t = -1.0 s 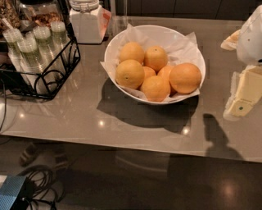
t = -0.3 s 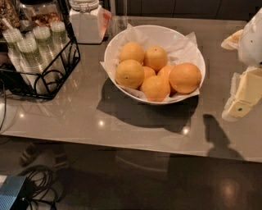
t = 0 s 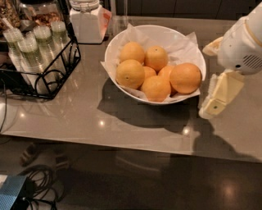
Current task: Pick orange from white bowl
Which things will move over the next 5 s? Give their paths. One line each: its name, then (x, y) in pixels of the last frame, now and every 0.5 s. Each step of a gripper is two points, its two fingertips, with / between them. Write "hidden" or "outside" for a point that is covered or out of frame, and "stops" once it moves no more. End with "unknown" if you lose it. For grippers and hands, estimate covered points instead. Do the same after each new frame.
robot gripper with yellow fingers: (204, 116)/(204, 51) (182, 107)/(186, 54) (176, 96)/(182, 44) (174, 92)/(178, 51) (172, 89)/(174, 59) (171, 89)/(174, 58) (171, 89)/(174, 57) (173, 90)/(177, 57) (180, 91)/(185, 58) (183, 95)/(189, 63) (183, 98)/(189, 69)

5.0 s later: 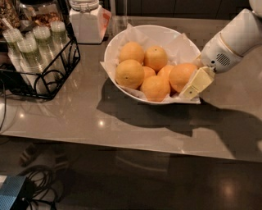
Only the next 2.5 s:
large orange: (185, 78) (184, 78) (184, 78) (190, 67) (202, 62) (212, 59)
robot gripper with yellow fingers: (183, 98)/(189, 69) (182, 95)/(188, 69) (182, 94)/(188, 69) (186, 85)/(193, 58) (197, 82)/(204, 52) (206, 82)/(214, 48)

